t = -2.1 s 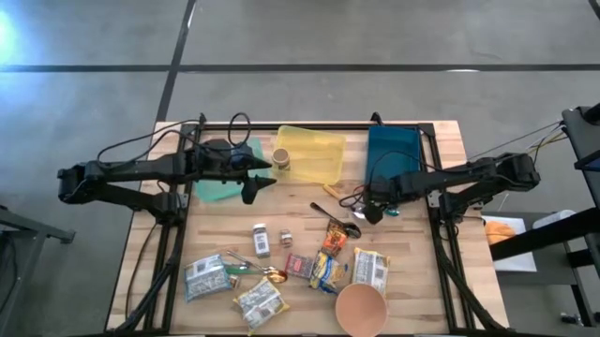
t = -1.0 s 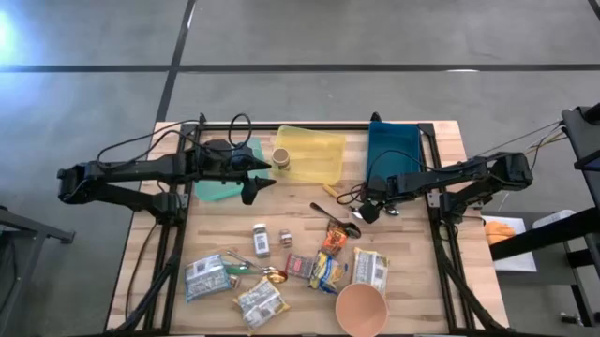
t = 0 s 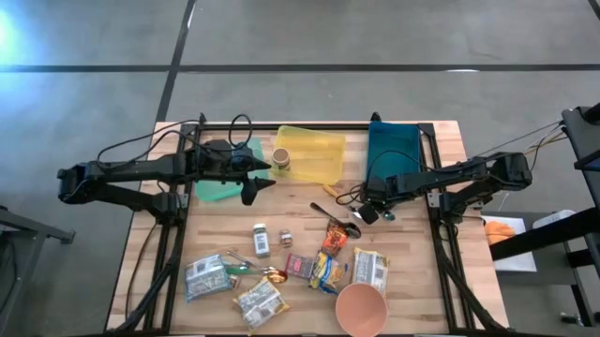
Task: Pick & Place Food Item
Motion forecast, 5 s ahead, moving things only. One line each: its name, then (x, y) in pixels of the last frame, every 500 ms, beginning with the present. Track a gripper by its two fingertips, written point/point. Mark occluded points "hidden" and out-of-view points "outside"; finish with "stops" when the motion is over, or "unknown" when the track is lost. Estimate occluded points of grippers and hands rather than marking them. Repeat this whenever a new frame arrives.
orange-handled metal spoon: (374, 205) (374, 209) (365, 210) (355, 207) (345, 203) (336, 203) (327, 202) (323, 202) stops
robot's left gripper: (271, 167)/(275, 182) (271, 168)/(275, 182) (276, 170)/(282, 183) (289, 175)/(295, 185) (296, 178)/(300, 188) (300, 198)/(303, 208) (302, 202)/(305, 211) (303, 203)/(306, 211) (304, 206)/(305, 208) stops
robot's right gripper: (378, 206)/(378, 205) (377, 210)/(378, 210) (367, 211)/(367, 211) (352, 203)/(352, 202) (345, 203)/(345, 203) (329, 208)/(329, 208) (322, 206)/(322, 205) (320, 205)/(320, 205) (320, 206)/(320, 206) stops

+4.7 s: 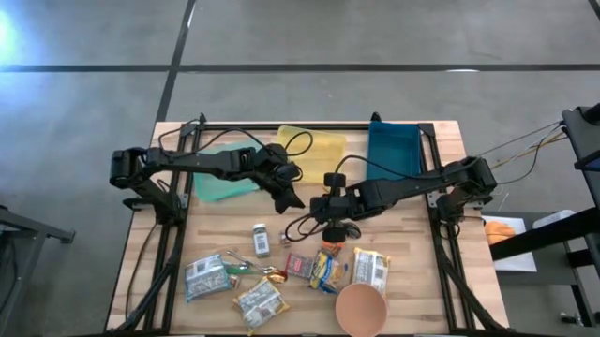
orange-handled metal spoon: (322, 202) (322, 201) (297, 180) (258, 170) (238, 172) stops
robot's left gripper: (303, 207)/(303, 207) (303, 206)/(303, 206) (285, 188)/(285, 188) (246, 175)/(246, 175) (226, 175)/(226, 175) (226, 180)/(226, 180) (228, 181)/(228, 181) (226, 187)/(226, 187) stops
robot's right gripper: (319, 208)/(319, 207) (318, 214)/(319, 201) (319, 215)/(321, 198) (326, 222)/(328, 205) (331, 223)/(334, 207) stops

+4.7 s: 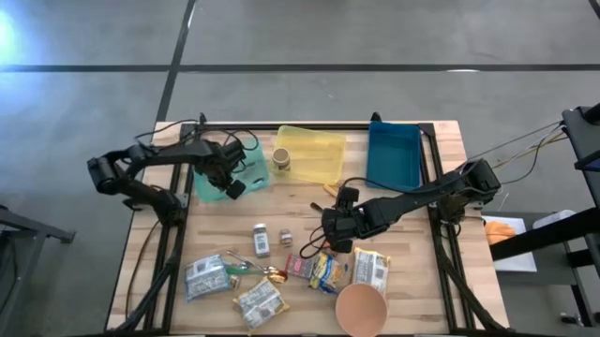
robot's left gripper: (225, 188)/(225, 188) (227, 187)/(228, 188) (226, 183)/(232, 187) (229, 175)/(236, 180) (260, 161)/(266, 166) (283, 169)/(285, 177) stops
robot's right gripper: (330, 225)/(333, 209) (330, 225)/(333, 209) (330, 225)/(333, 209) (345, 219)/(351, 204) (384, 236)/(396, 224) (398, 252)/(409, 247) (388, 259)/(399, 255) (377, 254)/(393, 250) (375, 257)/(391, 255) (375, 258)/(389, 256) (376, 259)/(383, 258)

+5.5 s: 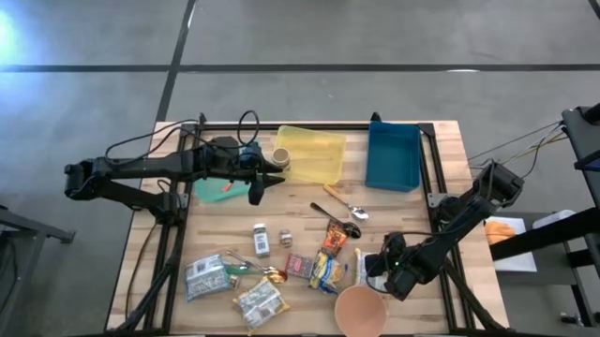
white and yellow snack bag: (370, 271) (372, 259) (374, 231) (376, 196) (382, 166) (384, 154) (386, 159) (385, 162) (382, 167) stops
robot's right gripper: (379, 258)/(379, 258) (382, 245)/(382, 245) (389, 219)/(389, 219) (384, 187)/(384, 187) (403, 154)/(403, 154) (396, 148)/(396, 148) (393, 152)/(393, 152) (397, 157)/(397, 157) (393, 162)/(393, 162) (389, 161)/(389, 161) (386, 167)/(386, 167)

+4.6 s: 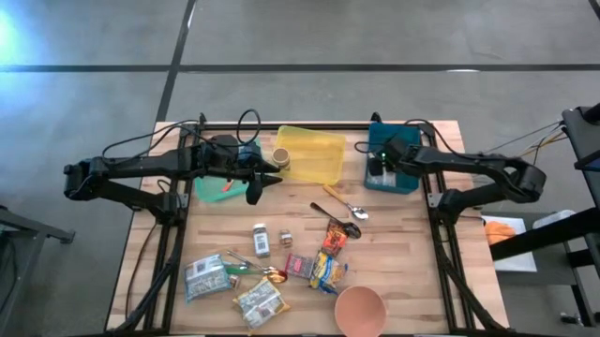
robot's right gripper: (388, 162)/(388, 162) (385, 168)/(385, 167) (380, 167)/(389, 164) (381, 165)/(390, 162) (358, 194)/(365, 187) (347, 209)/(352, 199) (342, 223)/(345, 212) (339, 227)/(343, 217) (337, 230)/(341, 220) (339, 224)/(339, 223) (338, 222)/(338, 221)

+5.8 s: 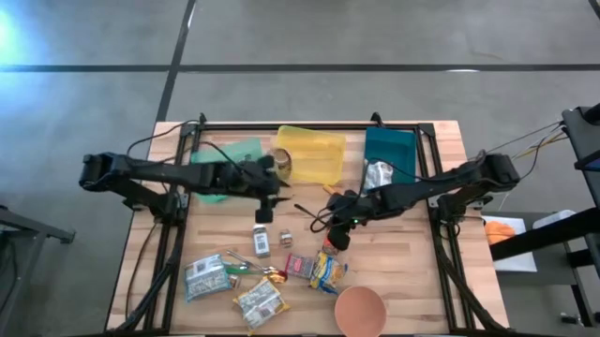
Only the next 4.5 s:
dark metal spoon: (320, 218) (315, 216) (310, 216) (308, 216) (307, 217) (307, 219) (302, 215) (289, 198) (255, 164) (235, 165)
robot's left gripper: (290, 187)/(289, 199) (300, 195)/(297, 211) (303, 203)/(299, 217) (303, 204)/(300, 214) (302, 205)/(299, 213) (297, 211)/(296, 211) (290, 210)/(290, 210) (278, 198)/(278, 198) (239, 169)/(239, 169) (221, 169)/(221, 169)
robot's right gripper: (327, 226)/(327, 226) (321, 225)/(322, 224) (318, 219)/(318, 219) (315, 222)/(315, 221) (315, 225)/(315, 224) (313, 226)/(313, 225) (312, 224)/(314, 221) (307, 211)/(312, 201) (312, 213)/(317, 202) (322, 229)/(327, 217)

